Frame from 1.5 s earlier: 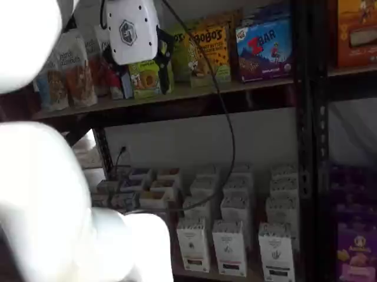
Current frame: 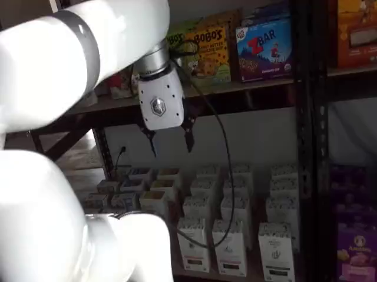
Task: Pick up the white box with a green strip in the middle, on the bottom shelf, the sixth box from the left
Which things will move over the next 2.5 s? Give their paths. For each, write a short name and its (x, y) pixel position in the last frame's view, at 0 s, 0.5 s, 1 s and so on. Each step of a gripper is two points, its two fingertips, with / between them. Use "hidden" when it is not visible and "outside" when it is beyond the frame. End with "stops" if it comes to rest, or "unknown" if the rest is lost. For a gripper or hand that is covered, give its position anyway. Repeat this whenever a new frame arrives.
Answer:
gripper: (159, 150)/(189, 146) (169, 178)/(198, 175) (178, 202)/(206, 200) (189, 222)/(216, 221) (193, 234)/(219, 234) (198, 242)/(223, 241)

